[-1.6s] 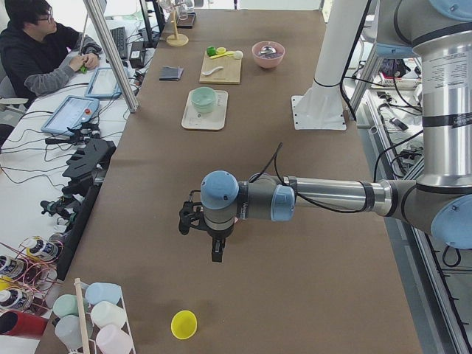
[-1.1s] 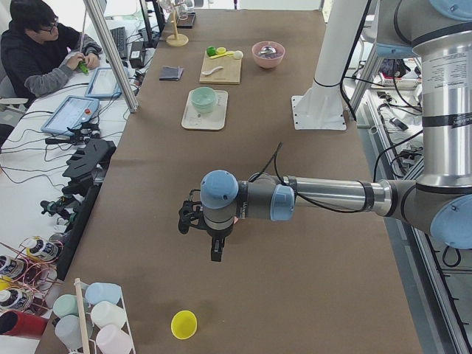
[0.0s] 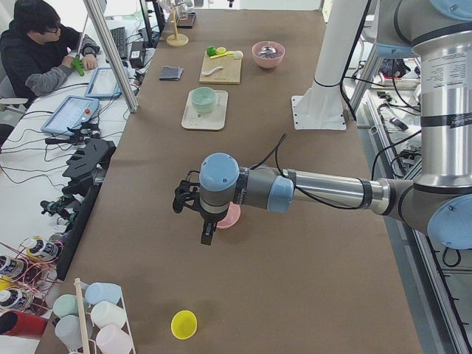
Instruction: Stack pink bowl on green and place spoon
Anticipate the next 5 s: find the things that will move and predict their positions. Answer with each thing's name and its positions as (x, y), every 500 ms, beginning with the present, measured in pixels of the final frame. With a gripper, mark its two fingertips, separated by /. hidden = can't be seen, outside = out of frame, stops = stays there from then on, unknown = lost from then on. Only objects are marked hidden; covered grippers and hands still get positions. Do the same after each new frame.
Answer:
small pink bowl: (223, 213) (223, 213) (223, 213) (223, 213) (223, 213) (223, 213) (223, 213) hidden hidden hidden (200, 111)
robot's left gripper: (207, 239)/(215, 213) (196, 231)/(205, 205) (193, 225)/(201, 199) (195, 222)/(204, 197) (203, 228)/(212, 206) (208, 234)/(217, 214) (211, 234)/(217, 221) (215, 227)/(215, 226) (217, 213)/(217, 212) (204, 172)/(204, 172) (202, 124)/(202, 123)
robot's right gripper: (230, 10)/(228, 4) (228, 10)/(225, 4) (227, 16)/(223, 10) (227, 24)/(223, 18) (227, 33)/(223, 27) stops

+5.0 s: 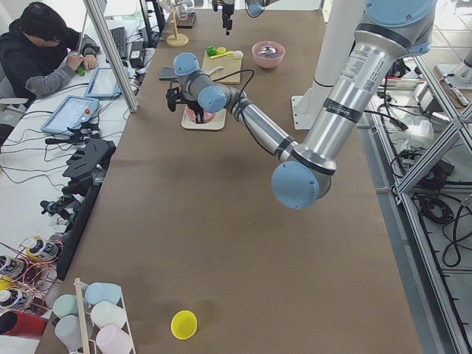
small pink bowl: (200, 111) (201, 103) (202, 94) (203, 91) (204, 92) (204, 94) (204, 94) (204, 94) (204, 94) hidden hidden
robot's left gripper: (202, 123)/(202, 123) (209, 99)/(209, 99) (206, 96)/(206, 96) (207, 100)/(207, 100) (208, 102)/(208, 101) (207, 103)/(207, 103) (207, 104)/(207, 103) (207, 104)/(207, 100) (206, 106)/(204, 92) (199, 129)/(202, 113) (188, 186)/(198, 166)
robot's right gripper: (226, 37)/(223, 31) (226, 37)/(223, 31) (226, 37)/(223, 31) (226, 37)/(223, 31) (226, 37)/(223, 31) (226, 37)/(223, 31) (226, 37)/(223, 31) (226, 38)/(223, 31) (226, 38)/(223, 32) (223, 42)/(219, 35) (221, 52)/(215, 45)

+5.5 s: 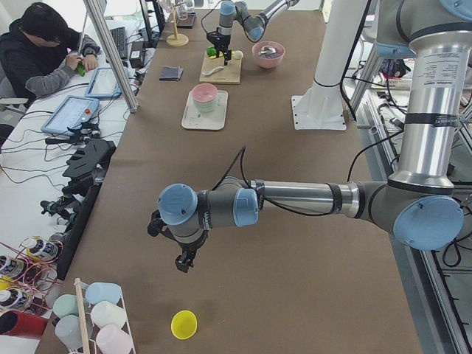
white spoon: (212, 71) (212, 71) (212, 71) (212, 71) (212, 71) (211, 70) (204, 66) (204, 72) (206, 80) (207, 87) (208, 93)
robot's left gripper: (191, 263)/(204, 236) (197, 276)/(211, 248) (198, 277)/(211, 249) (198, 277)/(212, 250) (198, 277)/(212, 250) (199, 278)/(212, 250) (199, 278)/(212, 250) (199, 278)/(212, 250) (201, 279)/(214, 251) stops
robot's right gripper: (224, 66)/(217, 59) (223, 73)/(216, 66) (221, 73)/(217, 69) (219, 71)/(217, 69) (219, 71)/(217, 69) (217, 70)/(216, 69) (214, 68)/(213, 66) (212, 66)/(213, 64) (214, 82)/(215, 80) (218, 92)/(219, 90) (217, 94)/(218, 90)

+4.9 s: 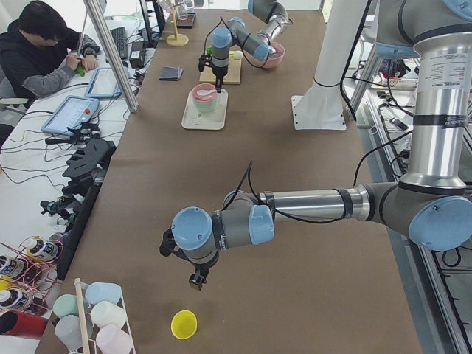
robot's left gripper: (203, 280)/(216, 252) (204, 280)/(216, 252) (206, 274)/(212, 245) (204, 259)/(207, 230) (206, 253)/(208, 225) (206, 254)/(208, 226) (206, 253)/(208, 225) (202, 245)/(206, 218) stops
robot's right gripper: (218, 94)/(219, 91) (212, 93)/(214, 81) (199, 73)/(201, 62) (197, 47)/(197, 39) (209, 21)/(209, 14) (226, 8)/(226, 2) (239, 7)/(240, 0) stops

